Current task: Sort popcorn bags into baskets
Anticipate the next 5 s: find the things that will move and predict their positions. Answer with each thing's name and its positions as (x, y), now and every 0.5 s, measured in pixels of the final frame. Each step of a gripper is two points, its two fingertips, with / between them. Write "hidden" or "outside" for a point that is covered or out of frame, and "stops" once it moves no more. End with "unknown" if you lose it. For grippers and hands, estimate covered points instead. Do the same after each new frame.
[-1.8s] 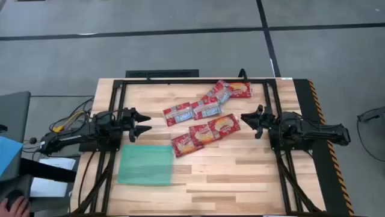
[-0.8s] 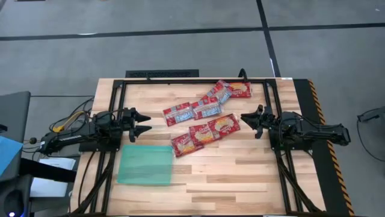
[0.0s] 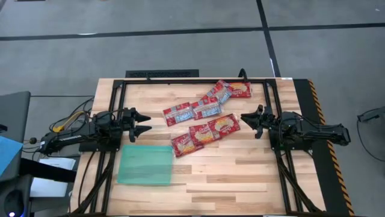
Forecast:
robot's left gripper: (151, 118)/(151, 127) (151, 118)/(151, 127) (151, 119)/(151, 127) (148, 110)/(150, 115) (144, 103)/(146, 105) (144, 101)/(145, 103) (163, 91)/(171, 97) (172, 98)/(178, 105) (172, 106)/(175, 111) (172, 108)/(172, 108) (172, 107)/(172, 107)
robot's right gripper: (241, 118)/(241, 115) (241, 118)/(241, 115) (241, 116)/(242, 112) (243, 113)/(243, 111) (244, 112)/(243, 110) (245, 107)/(245, 106) (244, 109)/(245, 106) stops

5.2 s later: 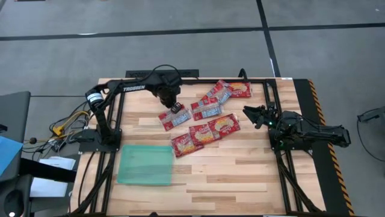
red popcorn bag with blue label: (174, 118) (174, 118) (174, 118) (174, 118) (174, 118) (175, 118) (176, 120) (174, 123) (165, 130) (146, 149) (137, 161)
robot's left gripper: (173, 105)/(173, 106) (175, 107)/(176, 109) (182, 104)/(184, 106) (185, 110)/(187, 118) (177, 107)/(182, 117) (174, 112)/(177, 119) (174, 116)/(174, 116) (175, 117)/(175, 117) (160, 122)/(160, 122) (138, 144)/(138, 144) (131, 158)/(131, 158)

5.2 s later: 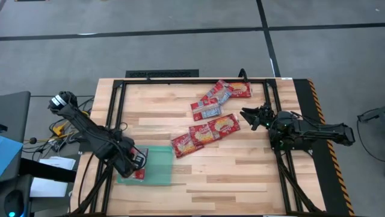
red popcorn bag with yellow picture: (187, 144) (187, 144) (187, 144) (187, 144) (187, 144) (187, 144) (188, 144) (190, 143) (191, 142) (187, 137) (180, 135)
red popcorn bag with yellow picture: (224, 126) (224, 126) (224, 126) (224, 126) (224, 126) (224, 126) (224, 126) (224, 126) (225, 126) (230, 125) (234, 125)
robot's left gripper: (131, 159)/(131, 159) (131, 160)/(132, 160) (127, 160)/(133, 162) (150, 139)/(156, 142) (169, 121)/(174, 128) (182, 129)/(185, 137) (182, 132)/(184, 140) (183, 135)/(184, 143) (184, 140)/(184, 140) (188, 132)/(188, 132) (178, 127)/(178, 127)

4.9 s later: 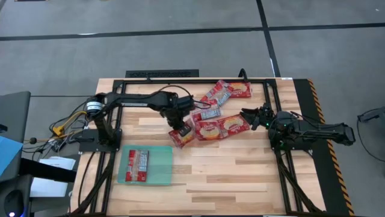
red popcorn bag with yellow picture: (184, 133) (163, 140) (150, 147) (156, 159) (159, 162) (159, 163) (160, 163) stops
robot's left gripper: (181, 129)/(181, 129) (159, 133)/(159, 133) (144, 149)/(144, 149) (150, 160)/(150, 160) (153, 163)/(153, 163) (154, 163)/(154, 163) (156, 164)/(156, 164) (157, 163)/(157, 164) (156, 163)/(163, 164) (160, 132)/(168, 134) (187, 101)/(192, 106)

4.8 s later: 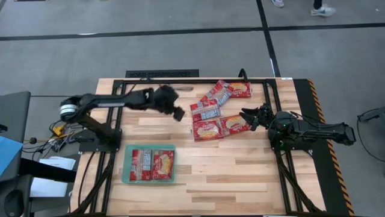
red popcorn bag with blue label: (205, 110) (205, 110) (205, 111) (205, 112) (205, 113) (205, 113) (205, 115) (205, 115) (202, 115) (202, 115) (195, 125)
robot's left gripper: (179, 107)/(185, 112) (198, 97)/(201, 104) (201, 101)/(203, 108) (200, 105)/(200, 106) (201, 105)/(201, 105) (211, 102)/(213, 106) (209, 103)/(212, 114) (206, 110)/(207, 116) (208, 112)/(208, 112) (205, 111)/(205, 111) (192, 115)/(192, 115)

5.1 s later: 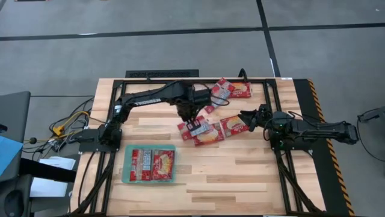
red popcorn bag with blue label: (194, 128) (194, 128) (194, 128) (194, 128) (195, 128) (188, 130) (170, 128) (160, 135) (158, 150) (159, 161) (164, 164)
robot's left gripper: (189, 117)/(189, 117) (197, 113)/(198, 121) (195, 113)/(198, 124) (197, 115)/(201, 124) (194, 125)/(197, 133) (193, 130)/(194, 130) (183, 119)/(183, 119) (152, 134)/(152, 134) (152, 153)/(152, 153) (165, 159)/(165, 159) (171, 161)/(173, 161)

